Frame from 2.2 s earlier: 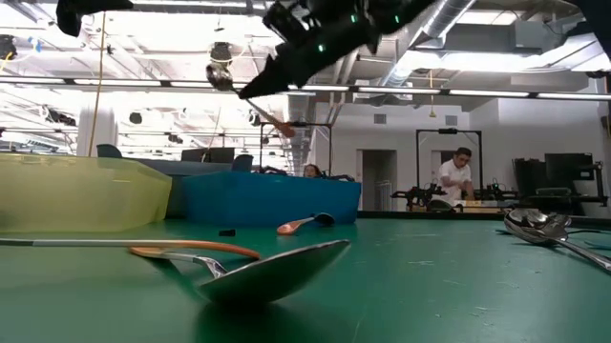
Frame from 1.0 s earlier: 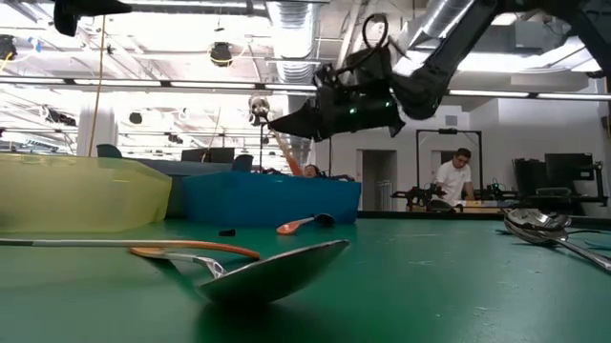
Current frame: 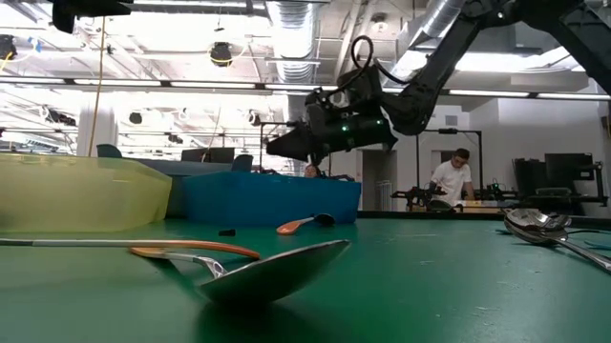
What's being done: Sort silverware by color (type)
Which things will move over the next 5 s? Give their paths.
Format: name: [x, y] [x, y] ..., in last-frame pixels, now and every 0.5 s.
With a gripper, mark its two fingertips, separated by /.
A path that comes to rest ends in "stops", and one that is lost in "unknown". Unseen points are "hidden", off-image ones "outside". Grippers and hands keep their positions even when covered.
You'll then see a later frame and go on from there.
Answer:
robot's left gripper: [132, 14]/[135, 5] [133, 11]/[135, 5] [132, 17]/[133, 13] [130, 24]/[132, 19] stops
robot's right gripper: [266, 145]/[267, 148] [253, 121]/[256, 127] [247, 95]/[250, 103] [231, 93]/[235, 109] [342, 154]/[354, 164] [487, 141]/[489, 135] [530, 120]/[541, 123] [572, 185]/[583, 184] [582, 213]/[588, 215] [597, 236]/[603, 237] [602, 250]/[609, 248]

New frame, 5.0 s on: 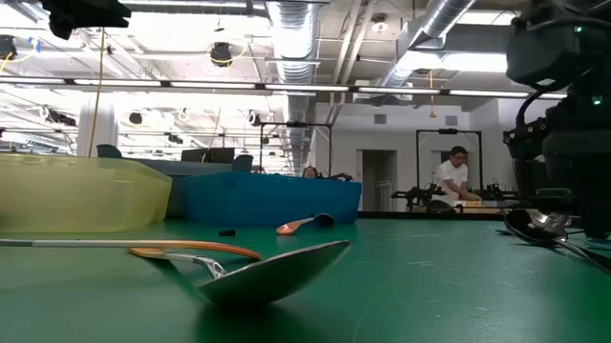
blue-handled spoon: [571, 227] [571, 227] [567, 221] [537, 180] [492, 135] [416, 108] [325, 81] [247, 73] [198, 80] [206, 133] [209, 152]
robot's left gripper: [130, 26]/[132, 18] [130, 26]/[132, 18] [129, 29]/[131, 21] [129, 29]/[131, 21] [129, 29]/[131, 21] [129, 29]/[131, 21] [128, 32]/[130, 24] [127, 35]/[129, 27] stops
robot's right gripper: [602, 250]/[609, 248] outside [584, 232]/[585, 232] [531, 183]/[531, 183] [455, 128]/[455, 128] [400, 108]/[400, 108] [318, 75]/[318, 75] [243, 56]/[243, 56] [190, 71]/[190, 71] [202, 130]/[202, 130] [210, 143]/[210, 143]

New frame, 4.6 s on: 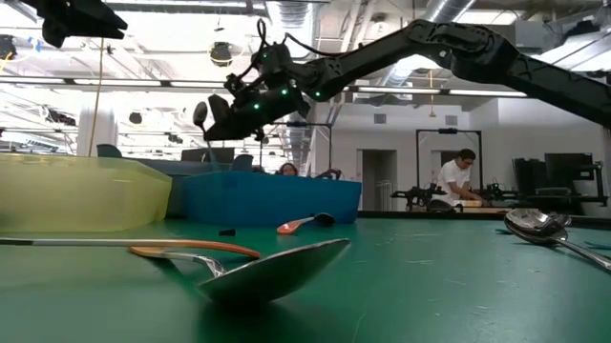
blue-handled spoon: [208, 144] [209, 154] [211, 164] [212, 172] hidden hidden hidden hidden hidden hidden hidden
robot's left gripper: [125, 39]/[128, 31] [125, 38]/[128, 31] [125, 38]/[128, 31] [125, 39]/[128, 31] [125, 39]/[128, 31] [125, 39]/[128, 32] [123, 44]/[126, 36] [122, 45]/[125, 37] [121, 48]/[124, 40] stops
robot's right gripper: [205, 134]/[205, 134] [210, 152]/[210, 152] [208, 163]/[208, 163] [207, 164]/[211, 165] [201, 155]/[211, 159] [202, 101]/[212, 107] [253, 61]/[260, 68] [350, 64]/[356, 72] outside [519, 24]/[518, 36] [461, 106]/[465, 123]

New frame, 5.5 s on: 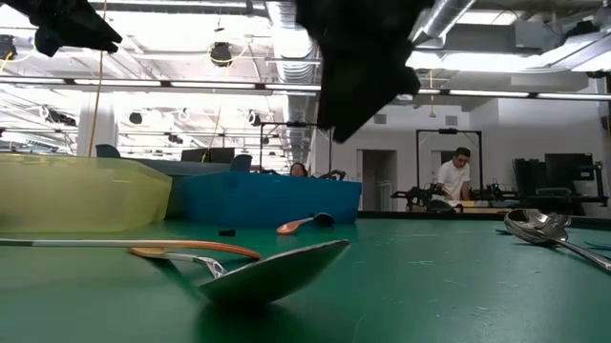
orange-handled spoon: [305, 222] [305, 222] [305, 222] [292, 222] [301, 222] [302, 222] [301, 222] [306, 222] [314, 223] [321, 224] [319, 214]
robot's right gripper: [318, 132]/[334, 140] [305, 152]/[327, 159] [289, 185]/[313, 192] [292, 214]/[316, 219] [294, 223]/[319, 227] [289, 214]/[315, 219] [295, 216]/[320, 220] [305, 222]/[329, 225] [295, 219]/[316, 223] [312, 234]/[316, 234] [307, 227]/[308, 227]

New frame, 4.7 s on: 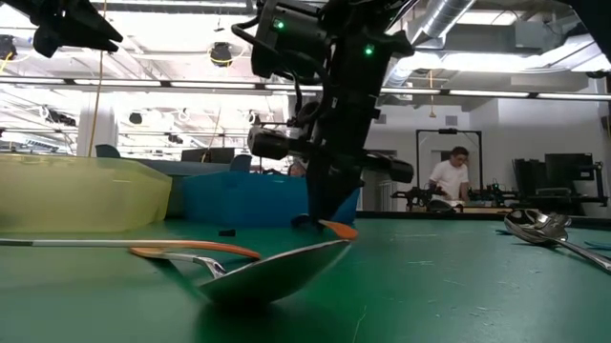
orange-handled spoon: [325, 225] [316, 207] [307, 189] [301, 173] [305, 160] [312, 130] [301, 104] [290, 88] [287, 88] [266, 76] [258, 76]
robot's right gripper: [314, 234]/[316, 235] [299, 220]/[301, 220] [293, 189]/[295, 189] [285, 174]/[286, 175] [292, 163]/[294, 163] [299, 132]/[300, 132] [286, 108]/[287, 109] [277, 88]/[279, 88] [276, 90]/[278, 90] [258, 77]/[259, 77] [251, 74]/[252, 74]

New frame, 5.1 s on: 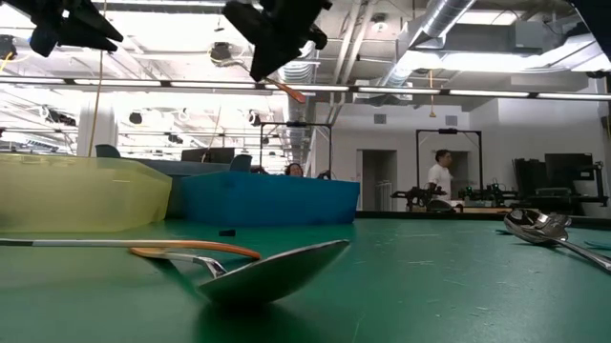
orange-handled spoon: [259, 77] [267, 88] [273, 98] [274, 109] [274, 119] [277, 128] [284, 127] [279, 101] [278, 132] [275, 134] [273, 135]
robot's right gripper: [254, 78]/[255, 78] [262, 91]/[262, 91] [268, 103]/[268, 103] [270, 120]/[270, 120] [260, 146]/[260, 146] [268, 126]/[268, 126] [273, 128]/[273, 128] [270, 98]/[270, 98] [275, 134]/[275, 134] [272, 135]/[272, 135] [269, 134]/[269, 134]

